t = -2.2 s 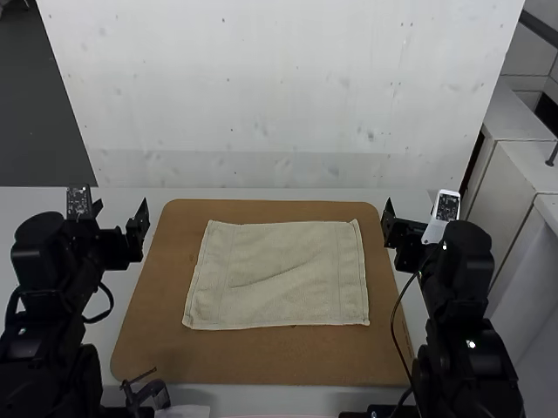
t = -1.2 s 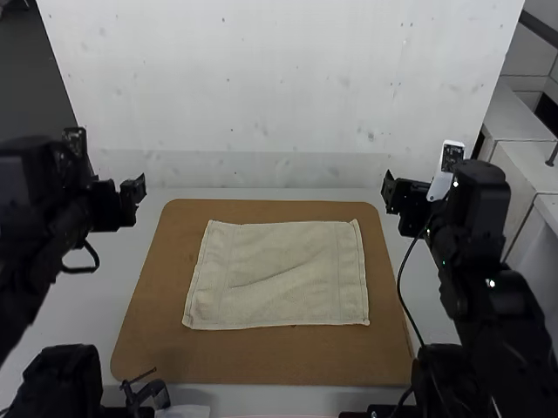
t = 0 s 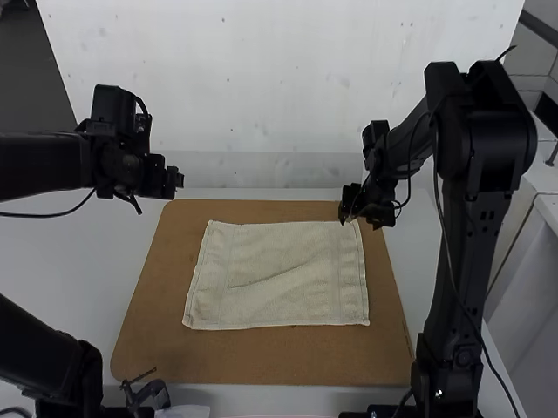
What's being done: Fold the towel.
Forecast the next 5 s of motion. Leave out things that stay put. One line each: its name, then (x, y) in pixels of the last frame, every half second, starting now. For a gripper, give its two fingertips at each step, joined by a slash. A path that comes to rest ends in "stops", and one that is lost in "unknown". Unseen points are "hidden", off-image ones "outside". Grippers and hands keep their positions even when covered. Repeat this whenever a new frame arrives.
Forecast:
beige towel: (277, 274) (278, 273) (278, 273) (279, 273) (279, 272) (281, 260) (284, 228) (285, 235) (284, 250) (284, 257) (285, 261)
left gripper: (152, 176)/(183, 182) (157, 183)/(186, 189) (176, 197)/(196, 202) (194, 211)/(206, 214) (210, 221)/(215, 223) (212, 201)/(217, 202) (210, 169)/(215, 170) (207, 199)/(211, 199) (202, 233)/(207, 234) (200, 248)/(205, 249) (196, 247)/(211, 250)
right gripper: (342, 225)/(375, 230) (351, 229)/(358, 229) (351, 229)/(358, 229) (351, 229)/(357, 228) (351, 228)/(356, 227) (350, 212)/(356, 211) (350, 178)/(356, 178) (352, 191)/(357, 192) (354, 216)/(359, 217) (355, 233)/(360, 234) (351, 237)/(368, 240)

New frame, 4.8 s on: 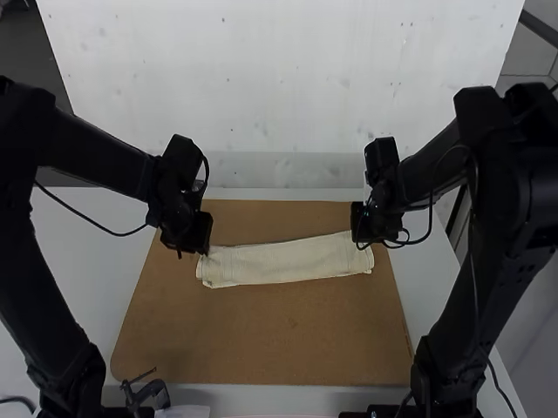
beige towel: (285, 260) (285, 261) (287, 262) (290, 262) (337, 253) (341, 251) (317, 247) (314, 248) stops
left gripper: (202, 253)/(208, 255) (187, 237)/(215, 241) (168, 188)/(199, 193) (159, 173)/(190, 179) (156, 169)/(186, 174) (156, 175)/(187, 181) (154, 182)/(185, 188) stops
right gripper: (355, 239)/(361, 240) (346, 233)/(379, 239) (353, 252)/(377, 256) (360, 258)/(374, 259) (410, 232)/(418, 232) (377, 223)/(384, 222) (290, 225)/(297, 222) (288, 207)/(302, 205) (285, 195)/(305, 192) (281, 201)/(304, 199) (276, 207)/(302, 205)

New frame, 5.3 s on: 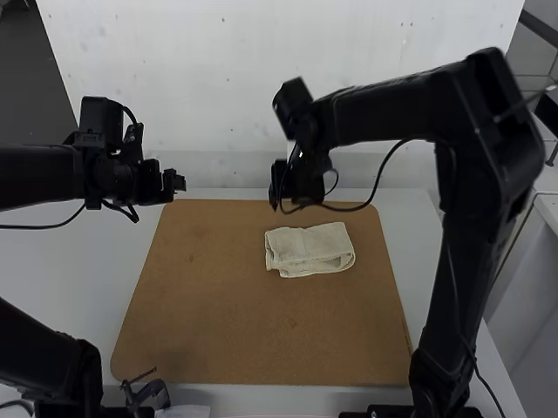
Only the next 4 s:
left gripper: (153, 182)/(186, 188) (139, 175)/(174, 179) (126, 167)/(163, 171) (112, 167)/(158, 167) (110, 179)/(154, 180) (107, 187)/(153, 190) (105, 195)/(151, 200) (103, 200)/(150, 206) (103, 200)/(150, 206)
right gripper: (274, 211)/(302, 209) (333, 183)/(366, 187) (393, 155)/(431, 165) (375, 174)/(418, 183) (383, 165)/(426, 172) (382, 178)/(425, 186) (381, 191)/(424, 199) (381, 199)/(423, 207) (381, 199)/(423, 207)

